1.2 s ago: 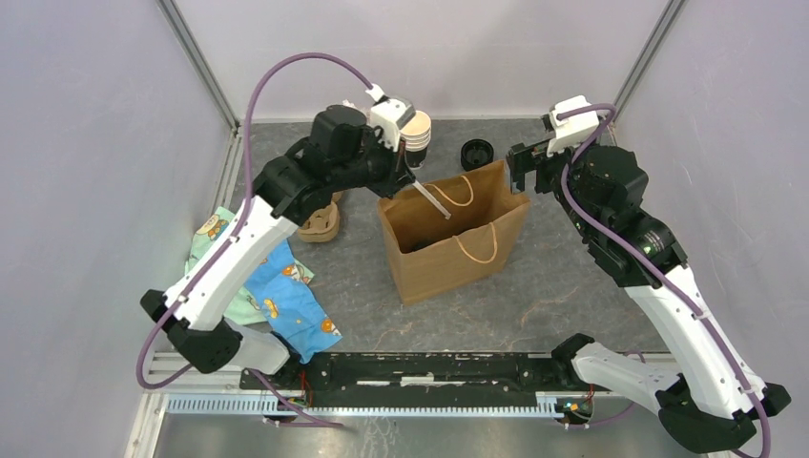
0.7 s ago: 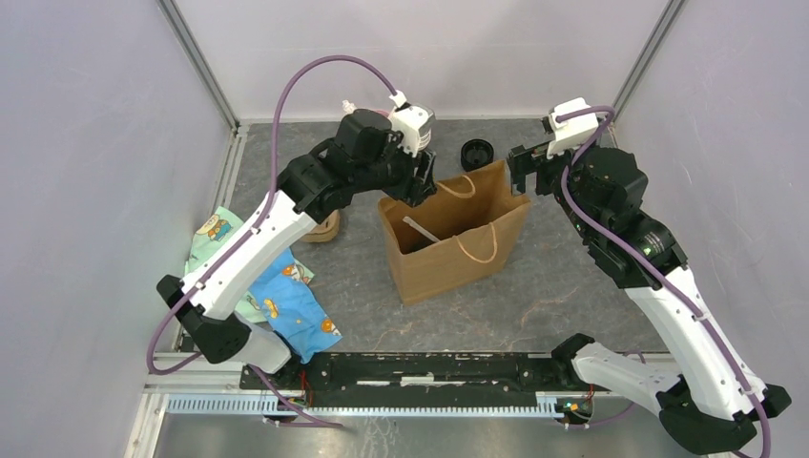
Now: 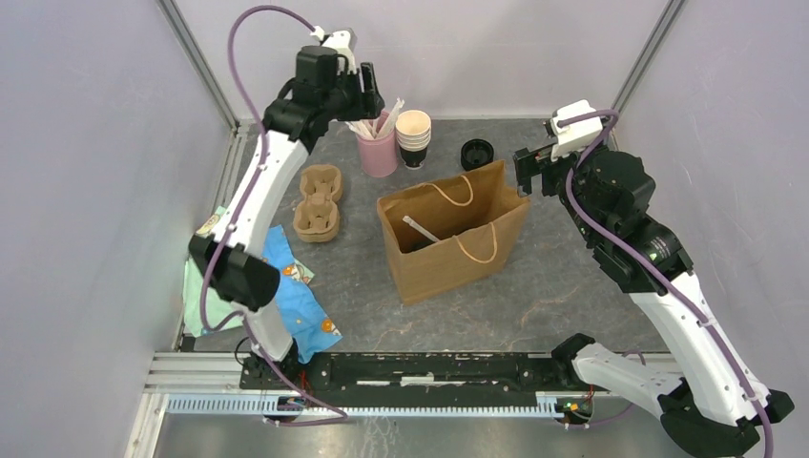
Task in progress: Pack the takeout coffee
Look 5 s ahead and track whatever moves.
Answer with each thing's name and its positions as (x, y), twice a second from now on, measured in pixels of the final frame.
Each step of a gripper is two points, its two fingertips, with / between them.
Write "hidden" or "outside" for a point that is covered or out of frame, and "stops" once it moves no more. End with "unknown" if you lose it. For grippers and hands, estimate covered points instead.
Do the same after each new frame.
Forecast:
white wrapped straw: (368, 133) (368, 133) (368, 133) (360, 98) (354, 65) (374, 123) (368, 174) (398, 214) (426, 235) stops
robot's left gripper: (358, 103)/(382, 102) (355, 110)/(371, 108) (364, 115)/(370, 114) (364, 102)/(364, 102) (336, 54)/(336, 54) (345, 129)/(345, 129) (337, 168)/(337, 168) (364, 192)/(364, 192) (394, 182)/(410, 201) (337, 107)/(372, 119) (280, 71)/(321, 71)
robot's right gripper: (517, 154)/(565, 136) (520, 154)/(569, 136) (519, 155)/(568, 135) (512, 155)/(559, 135) (506, 157)/(552, 135) (504, 157)/(550, 136) (494, 159)/(537, 138) (493, 158)/(536, 138) (515, 157)/(563, 139) (529, 161)/(578, 156) (602, 134)/(665, 137)

